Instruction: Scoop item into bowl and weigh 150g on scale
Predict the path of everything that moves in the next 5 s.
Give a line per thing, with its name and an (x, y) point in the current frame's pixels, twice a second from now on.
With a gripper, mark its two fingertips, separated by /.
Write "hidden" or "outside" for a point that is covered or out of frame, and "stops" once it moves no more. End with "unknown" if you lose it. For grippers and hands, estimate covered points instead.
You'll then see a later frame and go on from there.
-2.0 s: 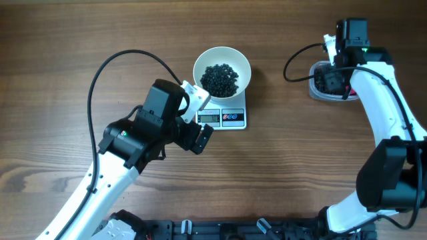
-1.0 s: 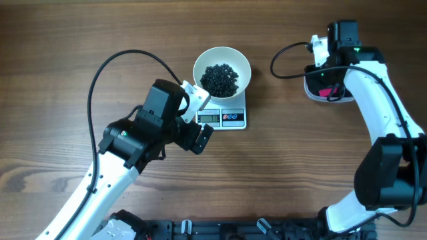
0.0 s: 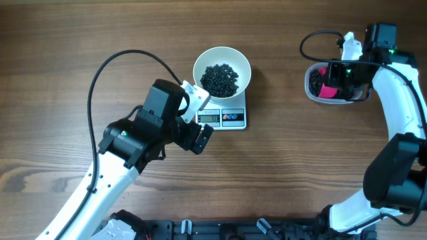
pink measuring scoop: (334, 82) (334, 81) (334, 80) (337, 80) (347, 82) (349, 81) (302, 56) (256, 50) (238, 56) (232, 66) (228, 63)
robot's right gripper: (323, 79)/(323, 79) (324, 78)/(324, 78) (328, 78)/(328, 78) (334, 77)/(334, 77) (350, 80)/(350, 80) (358, 82)/(358, 82) (325, 50)/(325, 50) (251, 52)/(251, 52) (238, 57)/(238, 57) (233, 69)/(233, 68) (231, 66)/(231, 66)

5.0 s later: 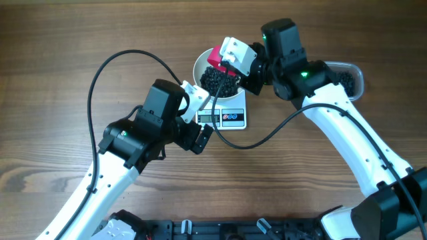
pink measuring scoop: (228, 63) (243, 46) (302, 41) (345, 62) hidden hidden hidden hidden hidden hidden (334, 89)
robot's right gripper: (231, 66)/(231, 66) (233, 59)/(233, 59) (310, 39)/(310, 39) (351, 72)/(352, 72) (353, 62)/(353, 61) (333, 70)/(333, 70) (346, 76)/(346, 75) (343, 76)/(344, 76) (339, 80)/(339, 80) (323, 87)/(323, 87) (320, 81)/(321, 81)

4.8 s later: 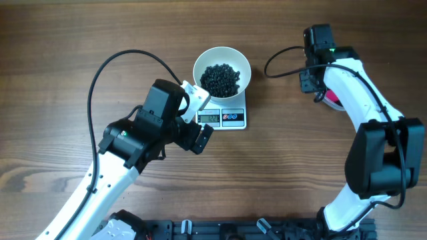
pink measuring scoop: (334, 90) (334, 87) (328, 79) (323, 74) (320, 73) (323, 72) (330, 71) (305, 45) (279, 34) (250, 45) (228, 52)
clear plastic tub of black beans: (334, 87) (335, 86) (330, 81) (325, 78) stops
robot's right gripper: (319, 84)/(320, 84) (320, 75)/(321, 75) (326, 71)/(326, 71) (311, 71)/(311, 71) (316, 70)/(316, 70) (320, 70)/(321, 70) (335, 68)/(335, 68) (342, 54)/(342, 54) (276, 31)/(276, 31) (247, 45)/(247, 45) (234, 54)/(234, 53)

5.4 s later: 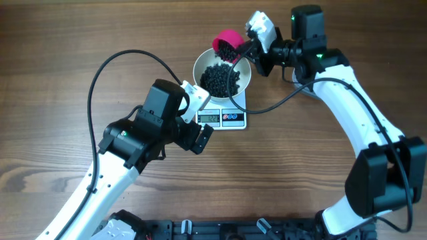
pink measuring scoop: (235, 47) (236, 53) (235, 54) (233, 56) (233, 57) (234, 58) (235, 59) (236, 61) (237, 61) (238, 61) (269, 46)
robot's right gripper: (239, 49)/(239, 49) (240, 56)/(240, 56) (240, 56)/(240, 56) (238, 59)/(238, 59) (238, 59)/(238, 59) (240, 61)/(240, 61) (240, 61)/(240, 61) (239, 64)/(239, 64) (241, 63)/(242, 62) (241, 62)/(242, 62) (270, 40)/(270, 40)

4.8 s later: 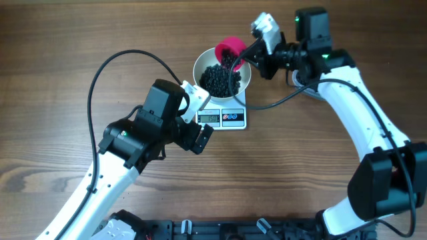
pink measuring scoop: (237, 53) (318, 36) (343, 65) hidden hidden (323, 69) (323, 73) (324, 80) (324, 84) stops
robot's right gripper: (243, 54)/(243, 54) (325, 37)/(326, 37) (346, 62)/(347, 62) (337, 61)/(337, 61) (326, 60)/(327, 60) (326, 66)/(326, 66) (313, 64)/(330, 70) (325, 82)/(360, 94) (269, 99)/(291, 77) (277, 98)/(303, 76) (292, 127)/(329, 105)

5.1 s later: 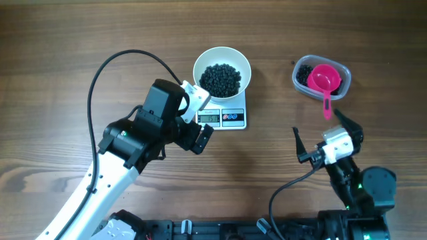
robot's left gripper: (183, 110)/(211, 131) (183, 111)/(211, 131) (183, 111)/(211, 131) (183, 111)/(211, 131) (183, 111)/(211, 131) (183, 108)/(212, 129) (94, 98)/(136, 100) (100, 125)/(134, 121) (108, 129)/(139, 125) (108, 129)/(139, 125) (113, 129)/(144, 125)
robot's right gripper: (295, 127)/(333, 110) (301, 125)/(340, 116) stops

